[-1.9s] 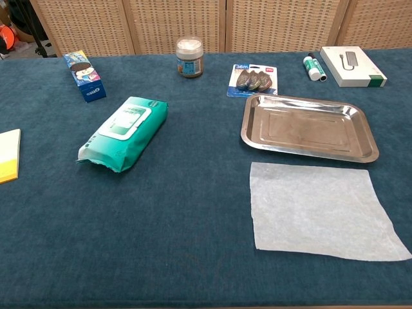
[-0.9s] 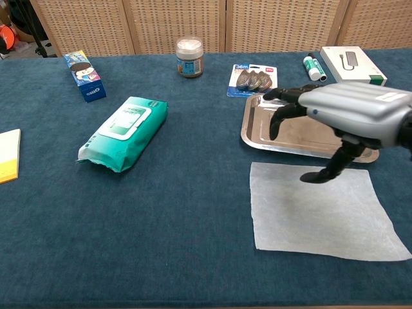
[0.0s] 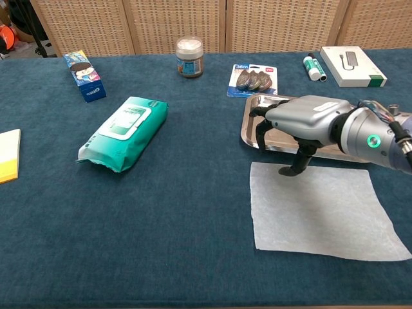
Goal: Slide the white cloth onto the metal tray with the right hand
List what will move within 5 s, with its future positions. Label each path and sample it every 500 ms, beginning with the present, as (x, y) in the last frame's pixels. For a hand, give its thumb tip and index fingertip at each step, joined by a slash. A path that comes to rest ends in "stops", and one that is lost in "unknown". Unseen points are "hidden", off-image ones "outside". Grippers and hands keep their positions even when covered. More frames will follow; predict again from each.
white cloth: (321, 211) (321, 211) (319, 209) (309, 178) (301, 119) (298, 112) (292, 115) (294, 117) (295, 124) stops
right robot hand: (279, 171)/(263, 153) (277, 175)/(266, 162) (275, 172)/(279, 165) (279, 136)/(284, 128) (283, 78)/(289, 70) (275, 76)/(280, 70) (265, 87)/(269, 81) (267, 91)/(264, 78) (267, 92)/(244, 61) (276, 77)/(255, 89) (291, 98)/(270, 116)

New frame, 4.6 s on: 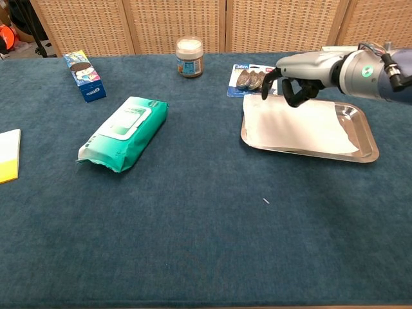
white cloth: (295, 124) (295, 124) (298, 125) (305, 124) (312, 123) (307, 126) stops
right robot hand: (285, 80)/(264, 99) (292, 103)/(272, 120) (286, 118)/(267, 134) (293, 117)/(274, 131) (299, 116)/(280, 129) (293, 118)/(275, 131) (287, 111)/(268, 125) (287, 107)/(268, 109) (309, 106)/(288, 100) (342, 113)/(314, 126) (347, 124)/(321, 137)

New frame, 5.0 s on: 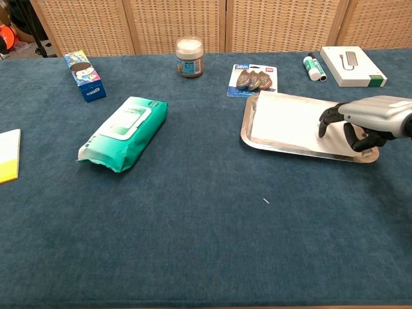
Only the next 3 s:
right robot hand: (347, 124)/(321, 137) (351, 127)/(323, 139) (352, 129)/(324, 140) (351, 128)/(324, 140) (350, 113)/(319, 126) (350, 95)/(315, 108) outside

